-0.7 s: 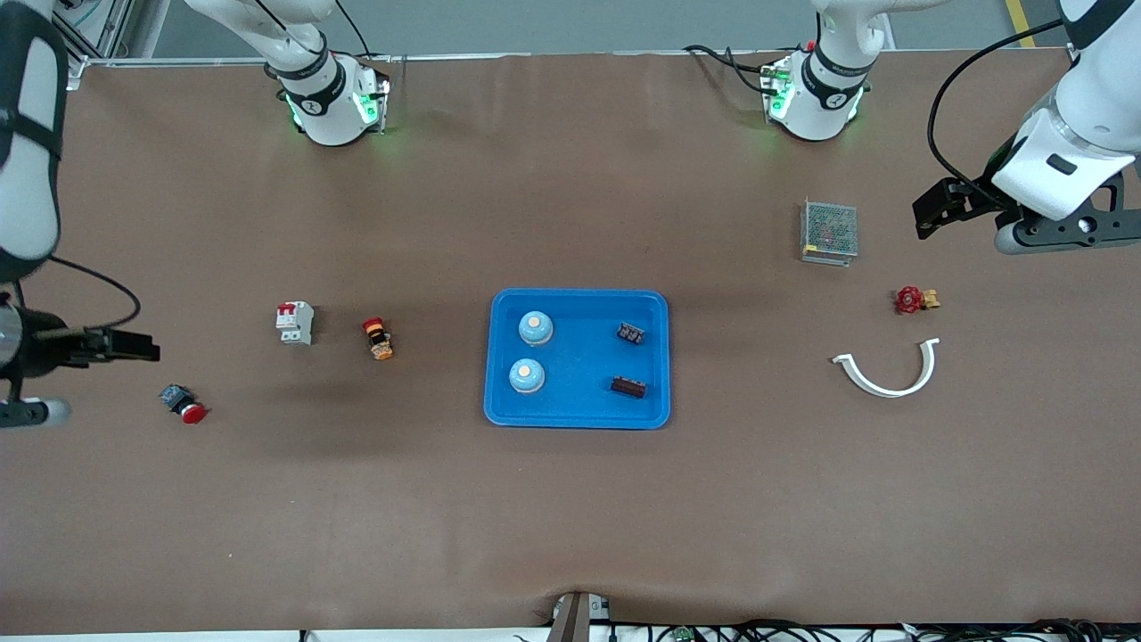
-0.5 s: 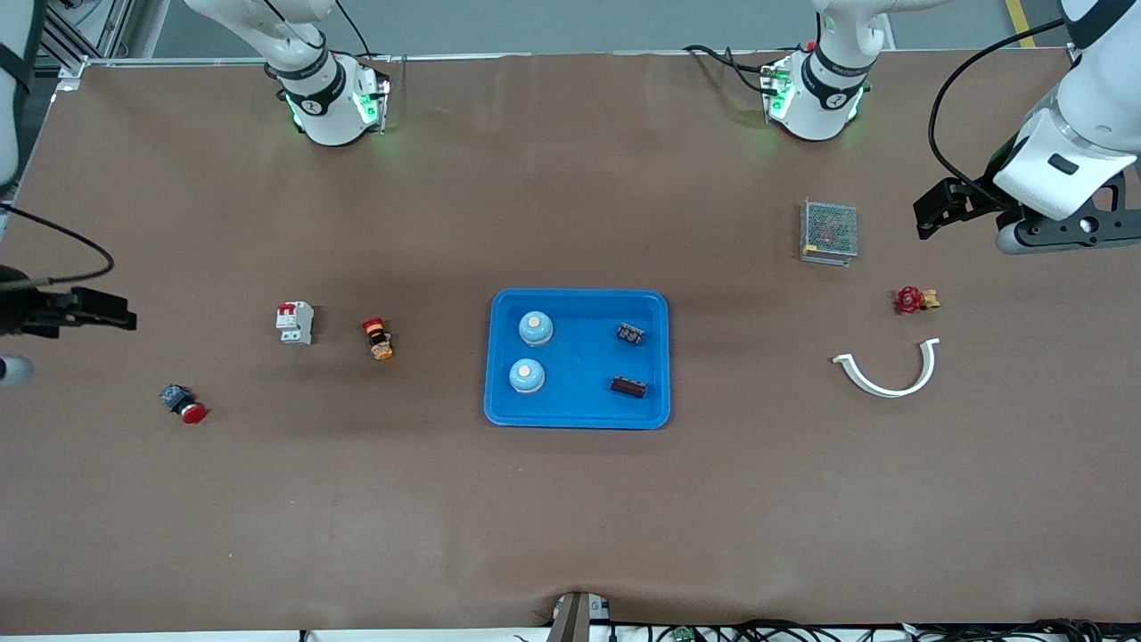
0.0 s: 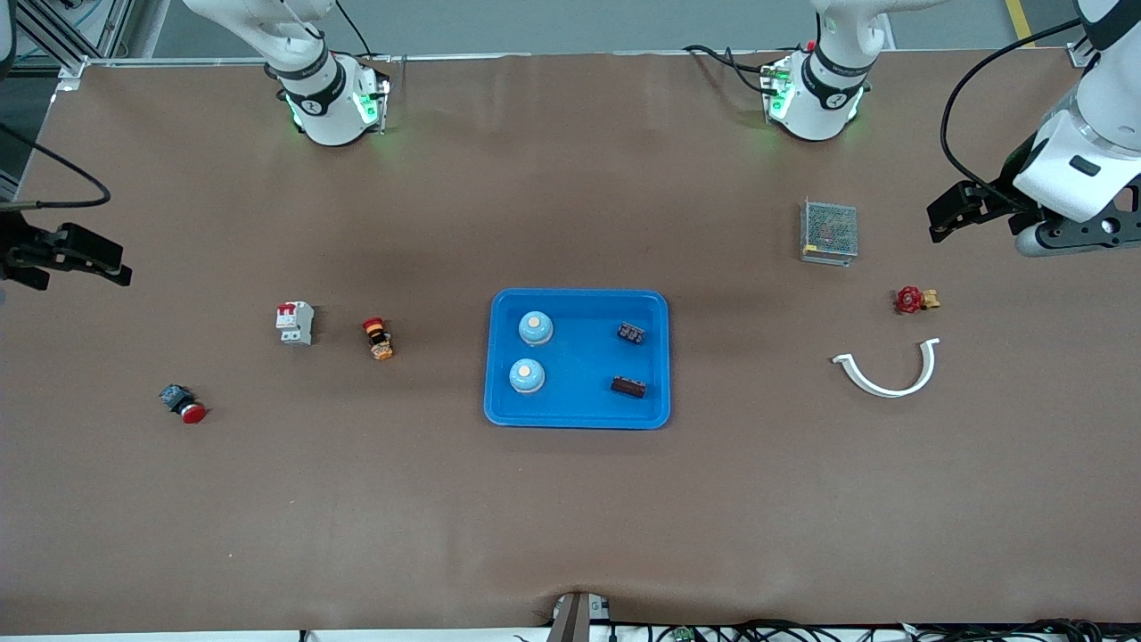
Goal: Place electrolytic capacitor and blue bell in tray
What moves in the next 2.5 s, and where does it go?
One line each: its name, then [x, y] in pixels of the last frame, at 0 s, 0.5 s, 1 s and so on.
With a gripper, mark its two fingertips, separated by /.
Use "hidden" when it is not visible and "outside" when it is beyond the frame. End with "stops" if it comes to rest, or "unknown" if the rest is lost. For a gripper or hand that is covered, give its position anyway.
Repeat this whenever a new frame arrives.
robot's left gripper: [936, 237]/[1008, 229] [936, 237]/[1008, 230] [934, 236]/[1006, 229] [932, 232]/[1005, 225] [927, 219]/[999, 217] [939, 210]/[1013, 207]
robot's right gripper: [51, 284]/[127, 279] [69, 238]/[144, 237] [79, 233]/[151, 231] stops

